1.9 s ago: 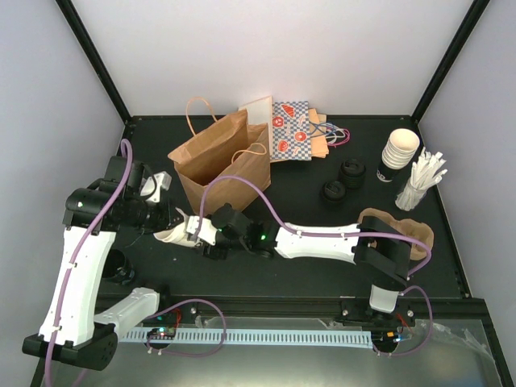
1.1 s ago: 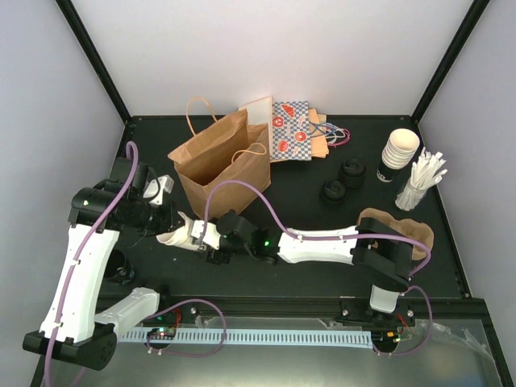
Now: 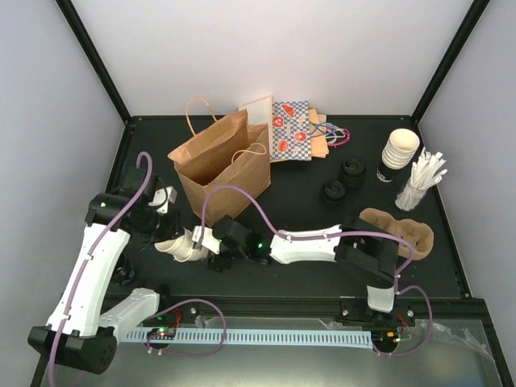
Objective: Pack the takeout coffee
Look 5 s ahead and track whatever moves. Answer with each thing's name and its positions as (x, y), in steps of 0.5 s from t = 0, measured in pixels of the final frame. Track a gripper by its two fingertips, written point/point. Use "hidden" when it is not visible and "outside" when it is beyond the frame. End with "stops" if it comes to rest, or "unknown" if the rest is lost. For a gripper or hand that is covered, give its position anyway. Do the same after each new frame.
white paper cup: (176, 241) (177, 243) (166, 221) (133, 216) stops
white paper cup: (189, 247) (189, 250) (201, 251) (201, 248) (201, 248) (201, 248) (201, 248) (203, 249) (214, 253) (248, 254) (274, 235)
robot's left gripper: (182, 233)/(183, 233) (184, 235)/(185, 235) (170, 214)/(171, 213) (143, 203)/(144, 203) (139, 203)/(145, 201) (139, 197)/(166, 189) (173, 241)/(193, 236) (188, 252)/(191, 251) (196, 253)/(196, 253) (236, 250)/(237, 250) (258, 228)/(259, 229)
robot's right gripper: (200, 260)/(207, 235) (198, 262)/(207, 233) (207, 255)/(218, 222) (233, 247)/(249, 215) (263, 237)/(287, 211) (272, 221)/(300, 199) (289, 207)/(320, 195) (299, 201)/(331, 194) (308, 198)/(340, 194) (324, 192)/(356, 192) (328, 195)/(361, 196)

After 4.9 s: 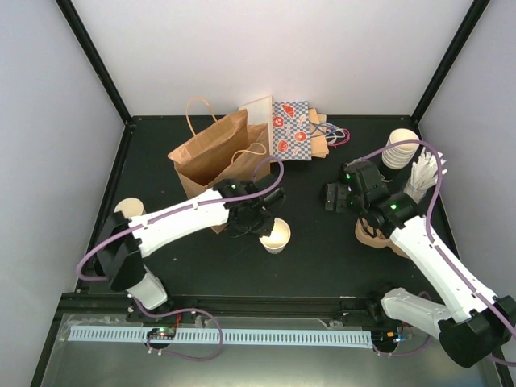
black cup lid: hidden hidden (334, 190) (334, 190) (334, 190) (334, 190) (334, 190) (334, 188) (324, 190) (285, 218) (274, 229)
robot's left gripper: (260, 230)/(261, 230) (248, 224)/(268, 229) (224, 224)/(248, 230) (188, 236)/(213, 235) (198, 240)/(218, 236) (201, 239)/(221, 234) (201, 239)/(221, 234) (203, 239)/(222, 234) (208, 243)/(225, 239) (224, 241)/(237, 238) (233, 238)/(241, 235)
robot's right gripper: (328, 193)/(361, 195) (324, 196)/(356, 198) (323, 188)/(351, 192) (319, 185)/(345, 189) (321, 186)/(345, 190) (322, 186)/(346, 191) (325, 186)/(345, 190) (327, 180)/(347, 184) (314, 189)/(335, 189) (280, 222)/(298, 212) (269, 232)/(286, 219)

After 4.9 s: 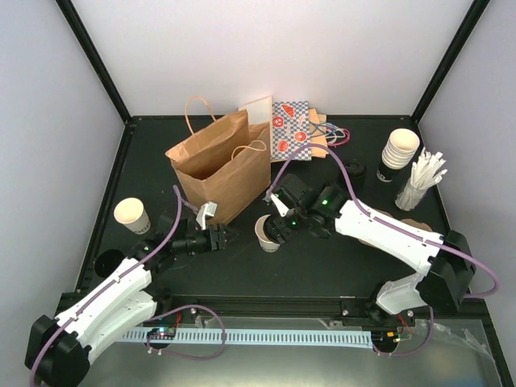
white paper cup: (271, 233) (271, 233) (271, 233) (269, 233) (268, 233) (268, 233) (268, 233) (269, 232) (271, 235) (274, 240) (278, 245)
black cup lid: (274, 229) (272, 229) (270, 229) (268, 229) (268, 228) (268, 228) (268, 228) (268, 228) (270, 230) (275, 235) (279, 240)
robot's left gripper: (232, 238)/(241, 235) (235, 237)/(243, 235) (236, 236)/(244, 234) (239, 238)/(245, 236) (244, 232)/(250, 230) (248, 232)/(254, 231) (250, 233)/(256, 231) (252, 232)/(257, 231) (242, 231)/(249, 230) (216, 212)/(226, 214) (173, 173)/(192, 175)
robot's right gripper: (271, 232)/(287, 219) (268, 233)/(284, 219) (264, 232)/(279, 217) (261, 234)/(276, 219) (259, 234)/(273, 219) (259, 235)/(273, 220) (260, 235)/(274, 220) (261, 235)/(276, 220) (261, 234)/(276, 219) (265, 240)/(281, 226) (269, 247)/(285, 232)

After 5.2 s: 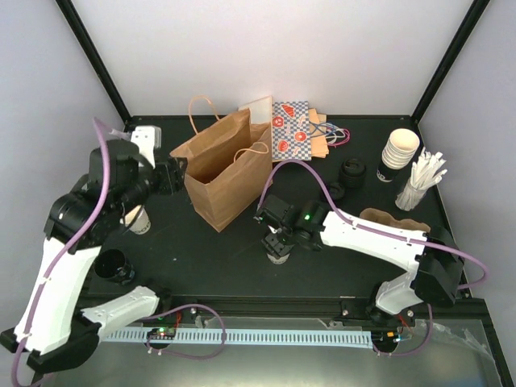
white paper cup: (278, 245) (280, 245) (275, 231) (275, 230) (270, 216) (266, 219) (264, 224) (262, 226) (260, 244) (264, 244) (268, 246)
black cup lid: (279, 240) (282, 240) (280, 226) (282, 225) (283, 212) (278, 215) (273, 221) (267, 224) (264, 244) (267, 246) (269, 252)
brown paper bag: (226, 170) (227, 170) (227, 170) (227, 170) (228, 170) (234, 185) (241, 202) (247, 215) (256, 231) (258, 245) (262, 253)
brown pulp cup carrier: hidden hidden hidden hidden hidden hidden hidden (243, 230) (245, 226) (250, 237) (252, 239)
robot's left gripper: (160, 160)/(186, 160) (177, 142)/(204, 146) (186, 142)/(209, 149) (183, 133)/(207, 138) (207, 137)/(209, 138) (219, 165)/(219, 165) (223, 188)/(223, 188) (230, 191)/(230, 191) (236, 199)/(237, 199) (244, 214)/(245, 215) (218, 184)/(239, 205)
robot's right gripper: (269, 247)/(284, 232) (274, 248)/(290, 233) (275, 233)/(292, 217) (277, 232)/(293, 215) (279, 222)/(294, 203) (282, 172)/(300, 152) (264, 213)/(281, 194) (262, 231)/(278, 211) (256, 256)/(270, 236) (260, 253)/(277, 237) (261, 262)/(277, 245)

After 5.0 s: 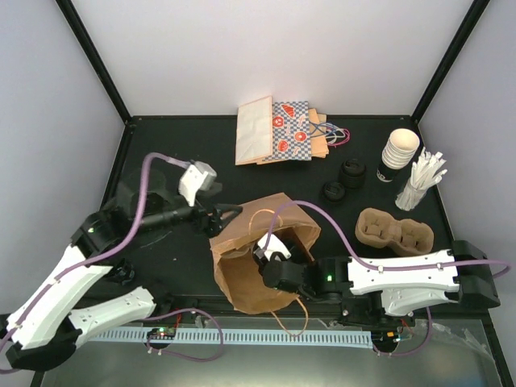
brown paper bag: (262, 253) (259, 252) (257, 248) (254, 249) (251, 252) (255, 251) (258, 249) stops
robot's left gripper: (221, 187)/(242, 209) (201, 180)/(228, 184) (217, 192)/(237, 191) (230, 201)/(244, 197) (233, 206)/(246, 202) (233, 205)/(246, 200) (242, 200)/(255, 195) (250, 205)/(261, 200) (255, 206)/(264, 202) (259, 212)/(265, 208) (259, 210)/(265, 208)
robot's right gripper: (261, 261)/(277, 244) (262, 259)/(279, 243) (258, 257)/(274, 240) (250, 260)/(265, 241) (244, 262)/(256, 243) (255, 250)/(270, 232) (262, 247)/(277, 230) (261, 244)/(277, 227) (261, 246)/(277, 231) (259, 245)/(275, 230) (254, 237)/(270, 223)

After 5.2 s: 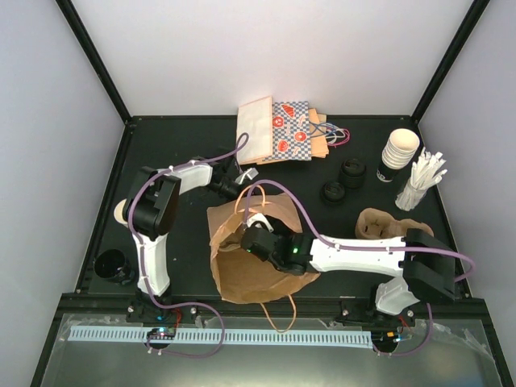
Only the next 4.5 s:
brown paper bag: (260, 250) (265, 252) (265, 252) (265, 252) (266, 251) (265, 247) (265, 245) (262, 237) (257, 220) (254, 215)
robot's left gripper: (258, 210)/(265, 207) (259, 211)/(265, 208) (259, 211)/(265, 209) (258, 213)/(264, 210) (257, 214)/(264, 211) (256, 214)/(263, 212) (255, 214)/(263, 212) (253, 215)/(263, 211) (232, 193)/(249, 185) (219, 190)/(237, 182)
robot's right gripper: (253, 235)/(269, 221) (260, 237)/(276, 222) (264, 232)/(281, 218) (260, 237)/(275, 222) (259, 235)/(275, 220) (257, 234)/(273, 220) (257, 235)/(273, 221) (257, 234)/(273, 220) (256, 233)/(272, 219) (256, 238)/(279, 216)

